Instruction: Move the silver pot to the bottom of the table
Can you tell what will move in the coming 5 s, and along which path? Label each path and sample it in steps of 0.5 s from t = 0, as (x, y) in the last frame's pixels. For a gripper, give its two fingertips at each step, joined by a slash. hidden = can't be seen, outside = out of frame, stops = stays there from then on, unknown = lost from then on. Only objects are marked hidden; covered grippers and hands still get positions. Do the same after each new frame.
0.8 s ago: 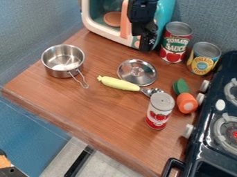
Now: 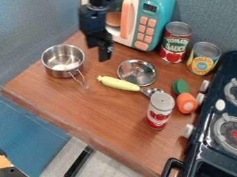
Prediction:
silver pot: (64, 62) (64, 62) (64, 62) (64, 62) (64, 62) (66, 60) (67, 55) (84, 62) (105, 82) (110, 94) (109, 97)
black robot gripper: (105, 61)/(94, 47) (86, 64)/(79, 51) (68, 68)/(64, 54) (60, 74)/(59, 60) (60, 79)/(62, 65) (63, 78)/(65, 69) (66, 72)/(68, 65) (83, 83)/(84, 75) (103, 106)/(105, 97) (108, 120)/(110, 110) (108, 124)/(111, 111)

